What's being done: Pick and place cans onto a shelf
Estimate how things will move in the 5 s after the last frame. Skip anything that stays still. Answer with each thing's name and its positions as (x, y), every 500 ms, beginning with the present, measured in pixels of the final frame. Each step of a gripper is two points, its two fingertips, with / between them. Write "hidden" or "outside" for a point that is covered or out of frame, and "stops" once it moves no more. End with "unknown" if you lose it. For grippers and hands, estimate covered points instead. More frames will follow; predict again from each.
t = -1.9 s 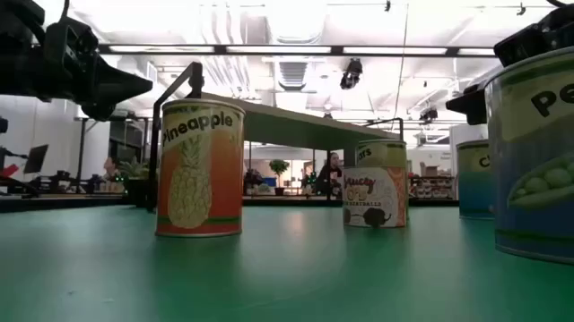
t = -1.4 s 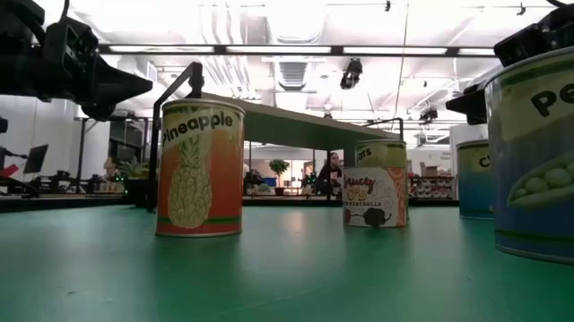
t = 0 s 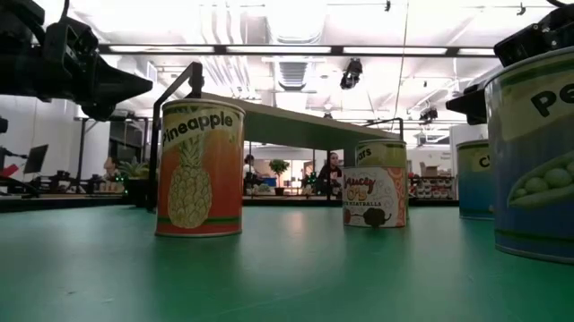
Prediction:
robot's left gripper: (153, 89)/(153, 89) (153, 89)/(153, 89) (153, 89)/(153, 89) (153, 89)/(153, 89) (151, 53)/(151, 53) outside outside outside (157, 20)/(157, 20) (186, 58)/(186, 58) (195, 54)/(195, 54)

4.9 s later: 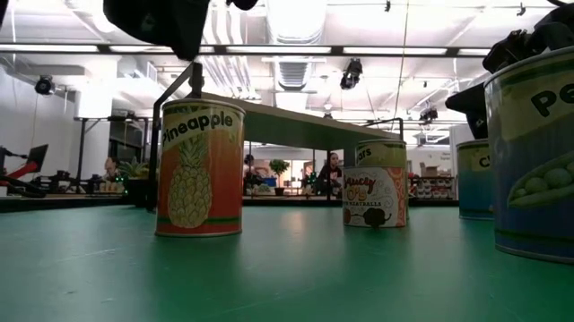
orange pineapple can: (200, 168) (200, 168) (200, 168) (200, 168) (200, 168) (200, 168) (304, 39) (274, 26) (248, 63) (241, 81) (239, 81)
robot's left gripper: (190, 58)/(190, 58) (204, 60)/(204, 60) (168, 89)/(201, 69) (176, 103)/(232, 80) (182, 122)/(238, 108) (186, 137)/(232, 130) (240, 19)/outside (237, 7)/outside (235, 55)/(262, 49) (224, 74)/(252, 72) (238, 49)/(265, 40)

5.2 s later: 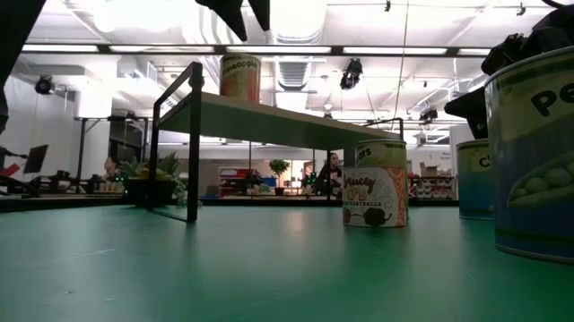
orange pineapple can: (239, 81) (238, 82) (234, 85) (229, 86) (208, 83) (197, 80) stops
robot's left gripper: (245, 39)/(265, 30) (245, 58)/(246, 57) (239, 70)/(239, 70) (237, 70)/(237, 70) (202, 71)/(202, 71) (204, 62)/(204, 62) (221, 25)/(221, 25) (214, 56)/(214, 56) (221, 66)/(221, 66) (223, 69)/(223, 69) (225, 65)/(225, 65)

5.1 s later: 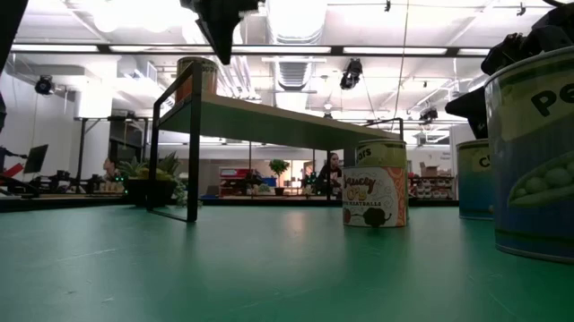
robot's left gripper: (226, 63)/(226, 63) (226, 64)/(226, 64) (224, 65)/(224, 65) (220, 77)/(220, 77) (258, 48)/(258, 48) outside outside outside stops
robot's right gripper: (452, 120)/(452, 120) (452, 120)/(452, 120) (453, 123)/(453, 123) (453, 123)/(453, 123) (453, 123)/(453, 123) (450, 75)/(450, 75) (423, 74)/(423, 75) (417, 82)/(417, 82) (407, 102)/(407, 103) (381, 115)/(381, 115) (379, 112)/(380, 119)

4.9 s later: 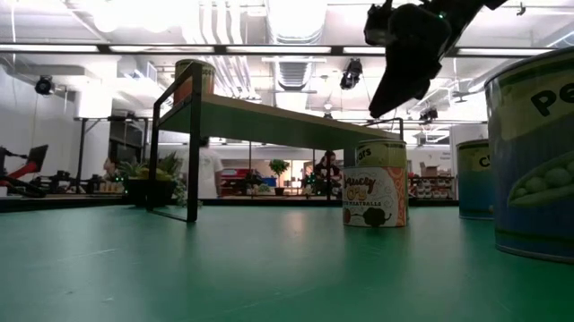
green pears can: (382, 182) (382, 182) (382, 182) (387, 168) (361, 61) (324, 65) (288, 69) (251, 73) stops
robot's left gripper: outside outside outside outside outside outside outside outside (244, 7)/(244, 7) (258, 38)/(258, 38) (258, 46)/(258, 46)
robot's right gripper: (375, 110)/(376, 115) (400, 132)/(397, 138) (388, 160)/(386, 158) (390, 138)/(389, 140) (363, 34)/(363, 56) (287, 47)/(286, 60) (262, 61)/(259, 72) (277, 28)/(273, 42) (301, 34)/(298, 40) (284, 58)/(284, 58) (276, 51)/(276, 51)

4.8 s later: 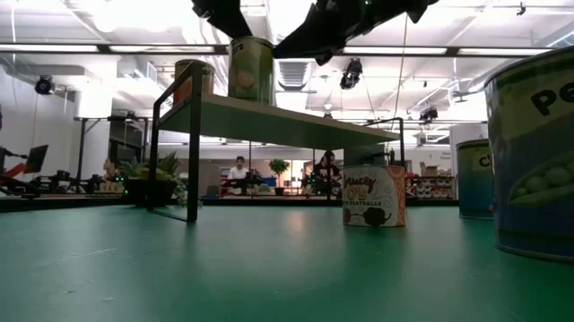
green pears can: (251, 73) (245, 68) (244, 68) (240, 69) (237, 71) (223, 73) (218, 72) (213, 71) stops
robot's left gripper: (256, 47)/(256, 47) (258, 44)/(258, 44) (257, 30)/(257, 30) (250, 35)/(250, 35) (250, 49)/(250, 49) (234, 58)/(234, 58) (222, 56)/(222, 56) (223, 35)/(223, 35) (223, 34)/(223, 34) (217, 48)/(217, 48) (215, 49)/(215, 49)
robot's right gripper: (278, 54)/(278, 54) (279, 61)/(279, 61) (285, 57)/(285, 57) (273, 76)/(273, 76) (287, 74)/(287, 74) (295, 75)/(295, 75) (300, 80)/(300, 81) (329, 56)/(329, 57) (373, 45)/(373, 45) (388, 72)/(388, 72) (388, 72)/(388, 72)

